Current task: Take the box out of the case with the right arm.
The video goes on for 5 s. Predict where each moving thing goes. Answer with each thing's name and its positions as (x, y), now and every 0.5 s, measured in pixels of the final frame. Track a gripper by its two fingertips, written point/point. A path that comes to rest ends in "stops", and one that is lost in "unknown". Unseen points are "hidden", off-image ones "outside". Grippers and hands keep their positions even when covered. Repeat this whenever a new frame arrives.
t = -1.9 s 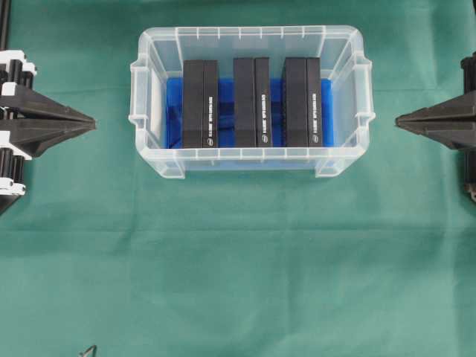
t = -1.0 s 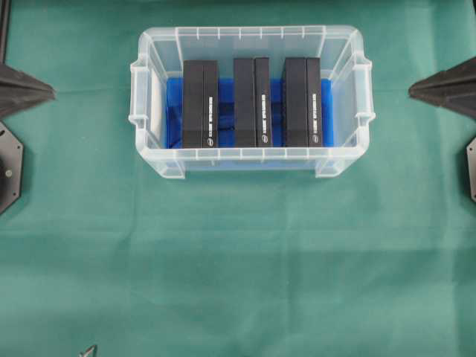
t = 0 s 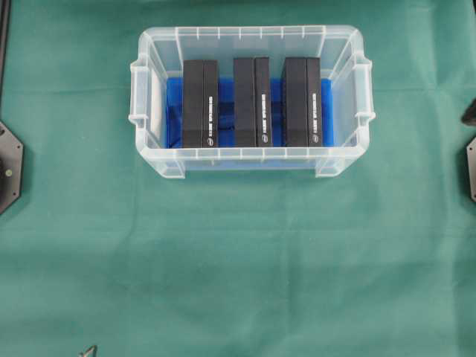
robot's right gripper: (467, 124)/(468, 122) outside outside outside outside (469, 75)/(471, 75) (450, 72)/outside (447, 71)/outside (444, 73)/outside (353, 69)/(414, 70) (256, 71)/(316, 70)

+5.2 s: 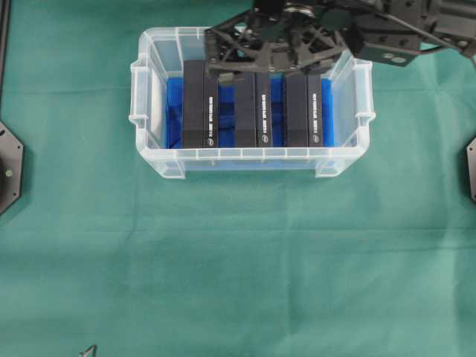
robot's right gripper: (234, 71)/(293, 69) (227, 71)/(286, 69) (227, 71)/(286, 70) (227, 72)/(286, 70) (226, 73)/(285, 71) (225, 75)/(283, 73) (225, 91)/(279, 90) (226, 110)/(277, 110) (228, 117)/(278, 117) (230, 111)/(275, 112) (235, 109)/(271, 110)

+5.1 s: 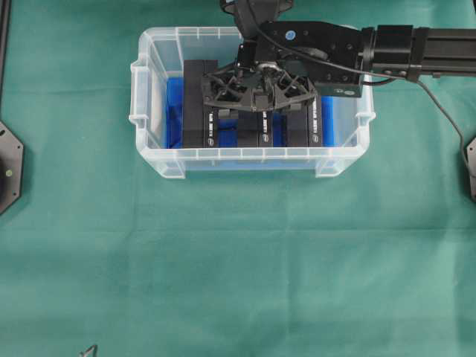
black camera box: (254, 105) (258, 100) (260, 73) (264, 58) (266, 57) (266, 57) (266, 57) (267, 58) (269, 61) (270, 127) (272, 206)
robot's right gripper: (235, 109)/(271, 110) (238, 102)/(275, 102) (237, 64)/(280, 65) (240, 43)/(288, 46) (240, 42)/(288, 45) (240, 43)/(288, 45) (240, 42)/(288, 45) (240, 42)/(288, 45) (244, 46)/(292, 48) (242, 90)/(291, 93) (250, 199)/(301, 202)

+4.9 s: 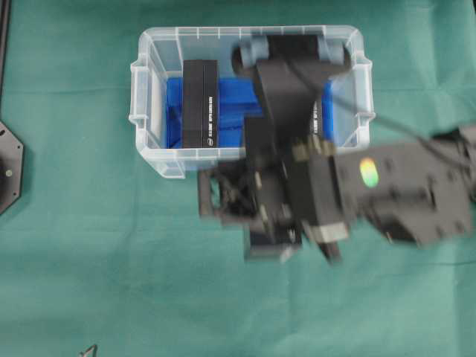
black camera box: (271, 191) (275, 235) (271, 242) (262, 254) stops
robot's right gripper: (246, 176)/(297, 180) (259, 235)/(311, 238) (251, 236)/(301, 239) (239, 246)/(283, 249) (243, 253)/(280, 257) (235, 253)/(286, 257) (234, 252)/(286, 257) (240, 231)/(298, 237) (267, 232)/(325, 237) (365, 216)/(424, 222) (405, 200)/(463, 206)

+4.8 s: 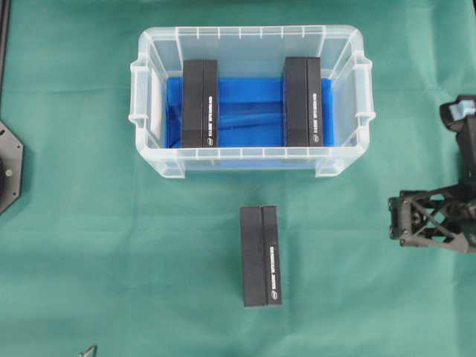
robot's right gripper: (405, 213)/(464, 219) (402, 151)/(459, 154) (406, 87)/(463, 89) (404, 87)/(459, 89) (333, 77)/(388, 78) (219, 83)/(273, 82) (164, 93)/(218, 92) (162, 92)/(219, 91) stops

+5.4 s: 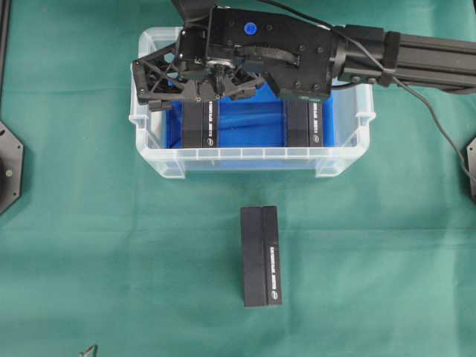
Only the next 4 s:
black camera box: (200, 106) (200, 106) (199, 106) (199, 106) (200, 106) (202, 106) (205, 105) (201, 94) (200, 80)
robot's right gripper: (161, 90)/(219, 89) (165, 94)/(221, 93) (172, 103)/(224, 102) (170, 106)/(221, 104) (171, 107)/(221, 106) (178, 108)/(217, 109) (182, 104)/(221, 104) (175, 83)/(219, 84) (170, 62)/(219, 65)

